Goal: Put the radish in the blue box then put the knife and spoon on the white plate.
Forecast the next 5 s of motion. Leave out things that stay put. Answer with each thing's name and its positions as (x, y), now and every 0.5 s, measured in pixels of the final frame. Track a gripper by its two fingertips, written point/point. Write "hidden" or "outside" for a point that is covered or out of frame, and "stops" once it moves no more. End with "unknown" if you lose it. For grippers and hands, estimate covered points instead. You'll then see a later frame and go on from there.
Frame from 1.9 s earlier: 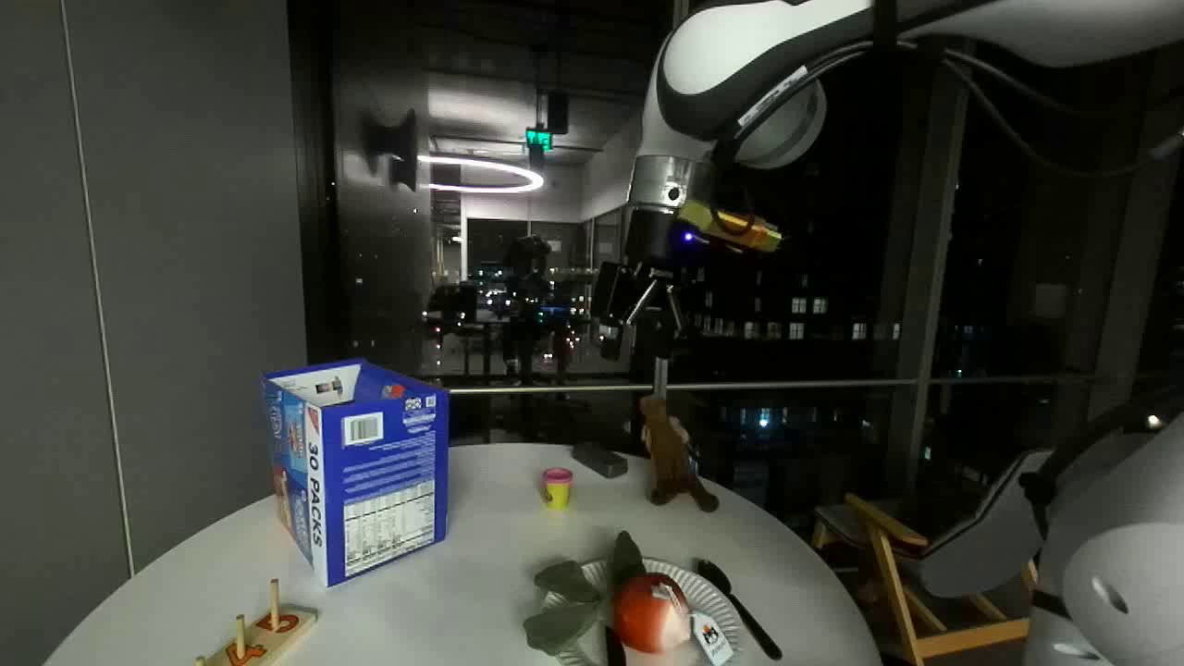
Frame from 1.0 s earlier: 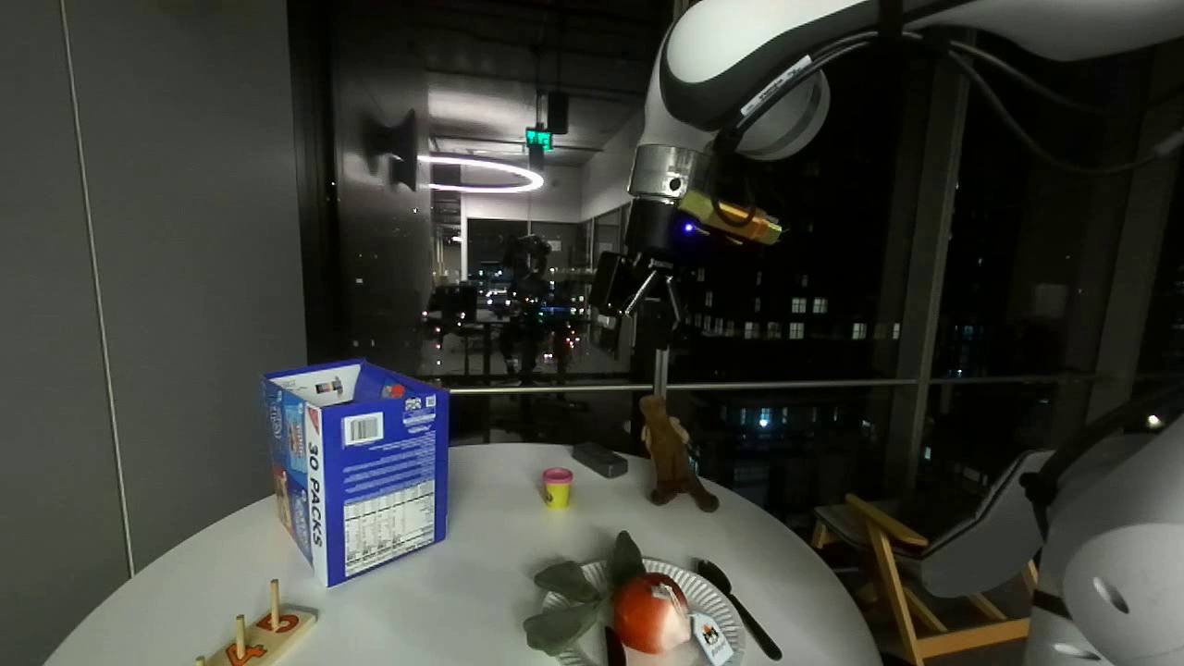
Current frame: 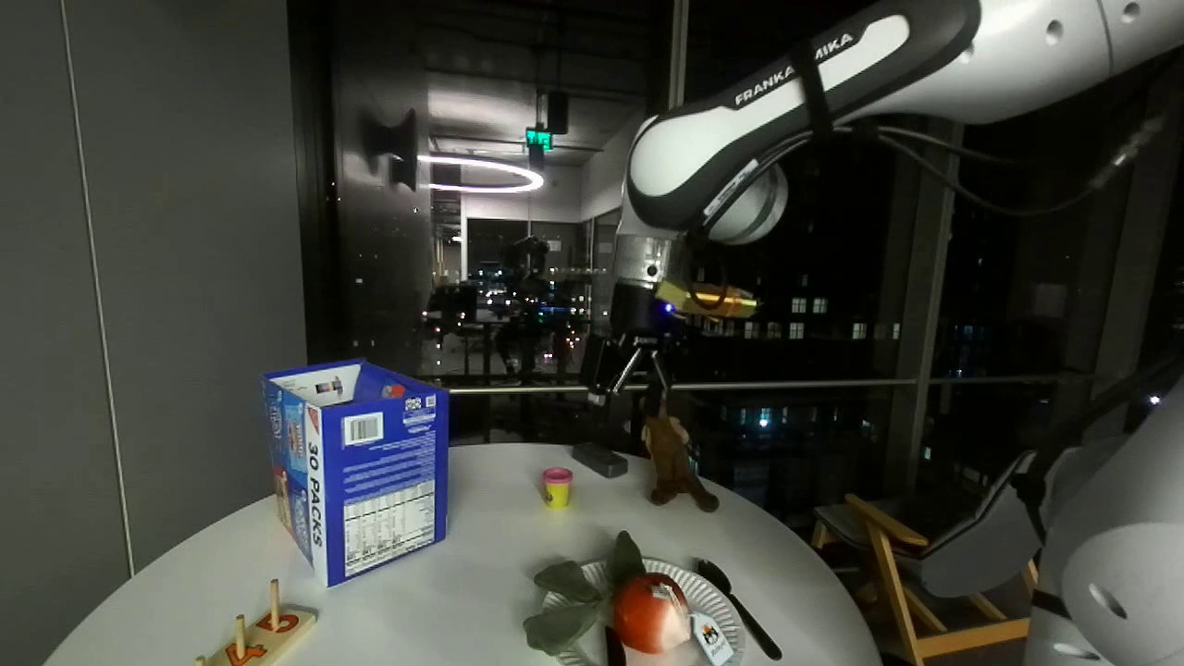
plush radish with green leaves: (625, 607) (625, 607) (625, 612) (638, 611) (646, 590) (634, 537) (577, 445) (507, 354) (435, 312) (389, 339) hidden
white paper plate: (644, 620) (644, 620) (644, 620) (665, 621) (673, 617) stops
black plastic knife: (616, 653) (616, 653) (616, 653) (635, 655) (641, 652) stops
gripper: (650, 415)/(603, 424) (658, 507)/(608, 517) (688, 584)/(634, 596) (675, 615)/(645, 621) (672, 591)/(663, 594) (668, 529)/(661, 535) (615, 423)/(609, 430) (520, 328)/(514, 337) (448, 263)/(442, 271) (396, 326)/(390, 333) (376, 314)/(350, 338)

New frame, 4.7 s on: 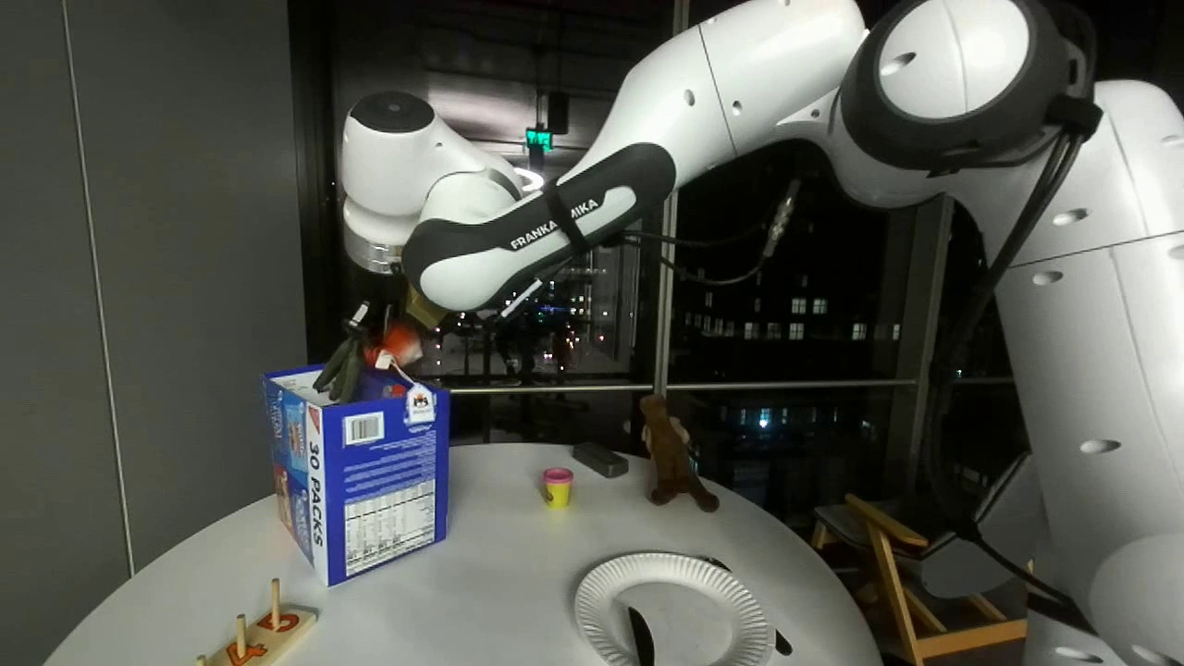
gripper: (388, 327)/(376, 340) (386, 307)/(353, 337) (468, 311)/(414, 343) (571, 401)/(511, 430) (644, 513)/(580, 538) (664, 545)/(599, 560) (666, 557)/(603, 562) (658, 569)/(597, 572) (663, 585)/(600, 590) (668, 606)/(604, 612) (665, 636)/(617, 641)

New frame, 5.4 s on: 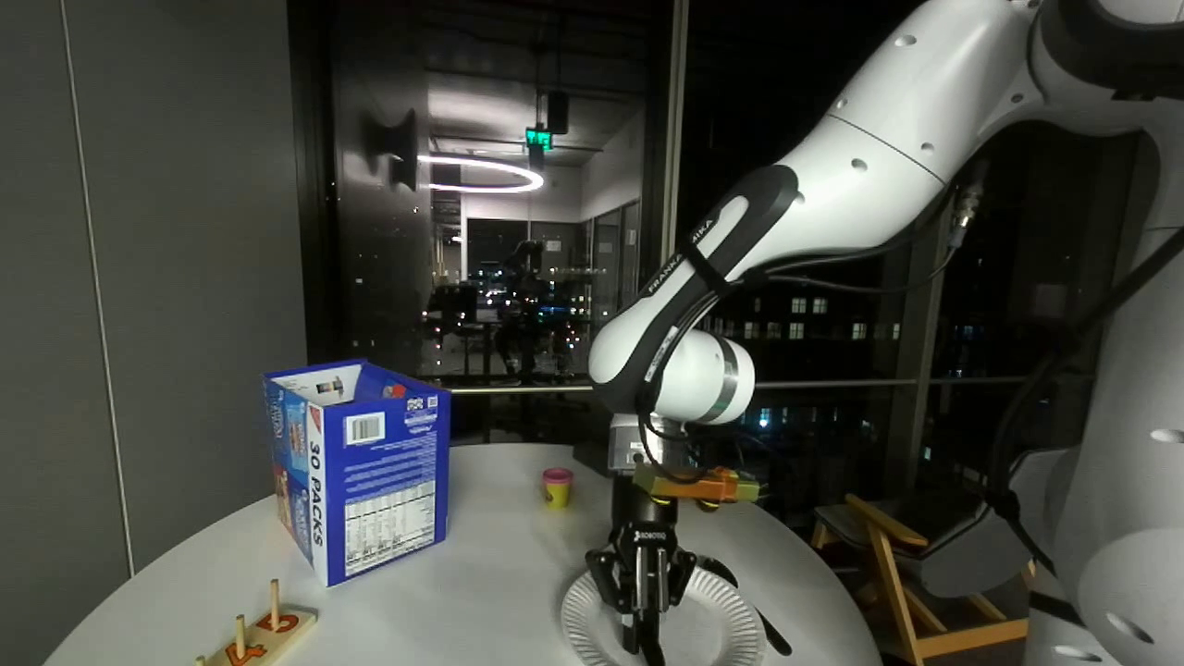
black plastic knife: (653, 653) (658, 658) (667, 650) (674, 638) (675, 628) stops
gripper: (652, 648)/(633, 650) (652, 655)/(645, 657) (654, 640)/(649, 641) (651, 579)/(646, 581) (649, 554)/(634, 561) (651, 558)/(628, 569) (684, 546)/(631, 569) (741, 563)/(682, 581) (746, 537)/(687, 546) (763, 535)/(705, 538) (761, 552)/(705, 557)

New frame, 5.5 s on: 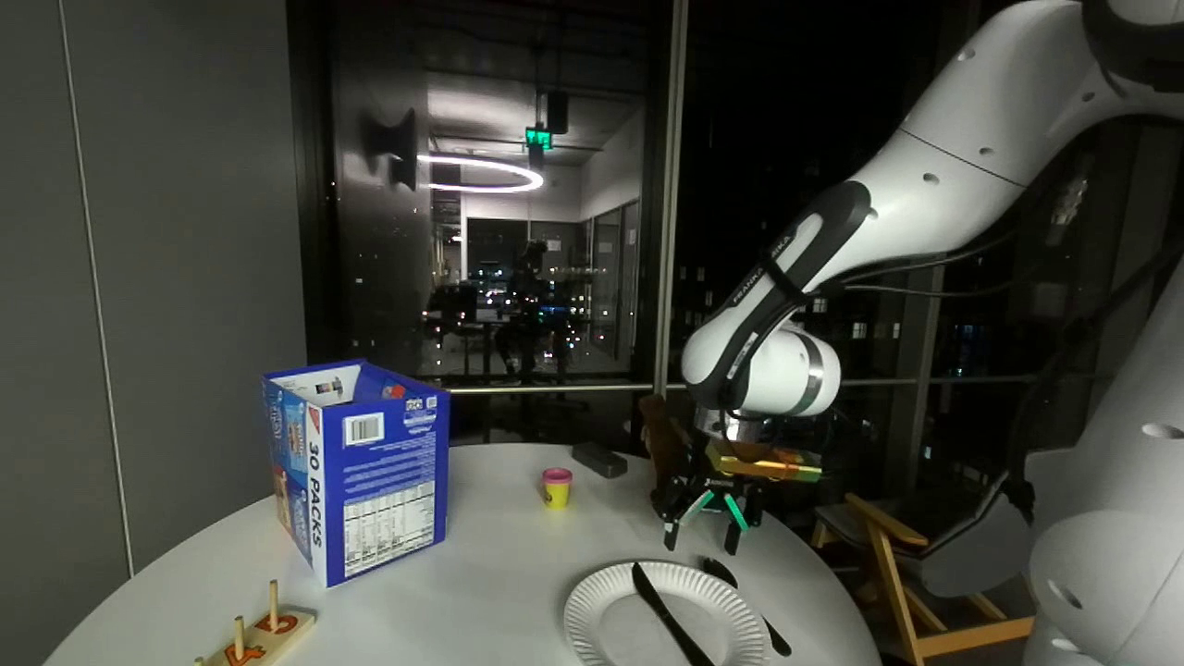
black plastic spoon: (746, 603) (746, 603) (746, 603) (744, 604) (743, 604) (742, 604) (737, 589) (730, 582) (718, 603) (706, 615) (696, 626)
gripper: (728, 550)/(672, 547) (726, 561)/(667, 557) (736, 563)/(675, 558) (754, 578)/(692, 577) (726, 577)/(700, 577) (727, 574)/(707, 574) (725, 553)/(706, 555) (717, 535)/(698, 539) (693, 556)/(674, 563) (685, 560)/(654, 573) (698, 555)/(635, 584)

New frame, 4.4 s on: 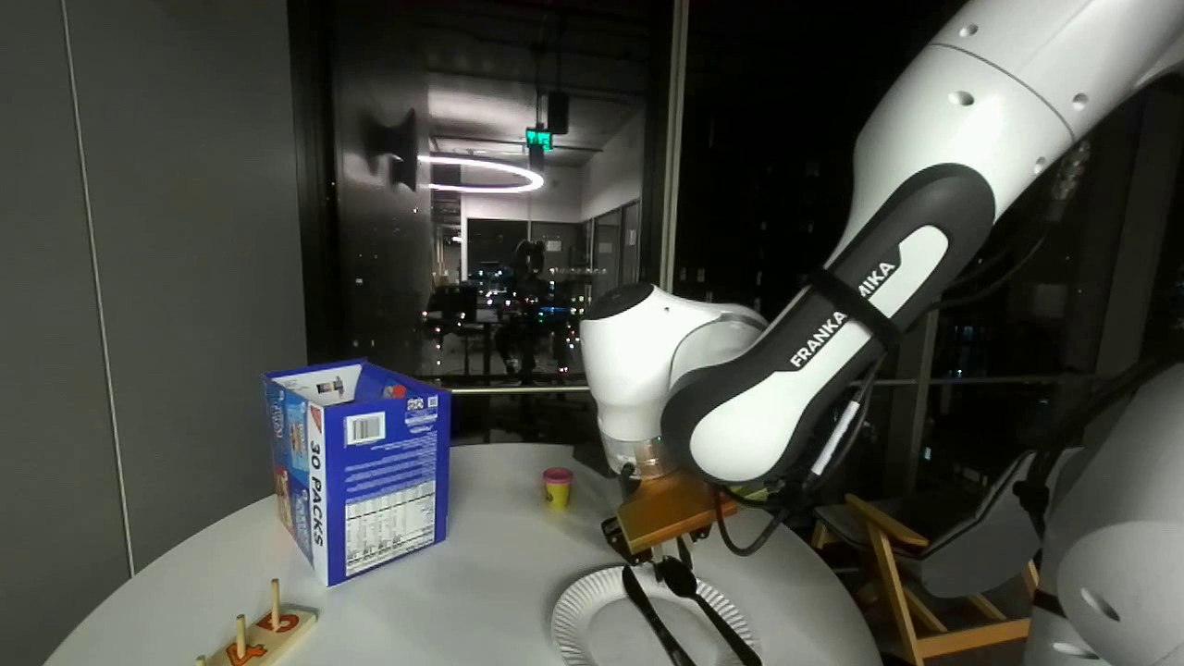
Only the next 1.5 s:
gripper: (682, 562)/(659, 572) (697, 555)/(637, 582) (697, 572)/(632, 606) (700, 561)/(636, 594)

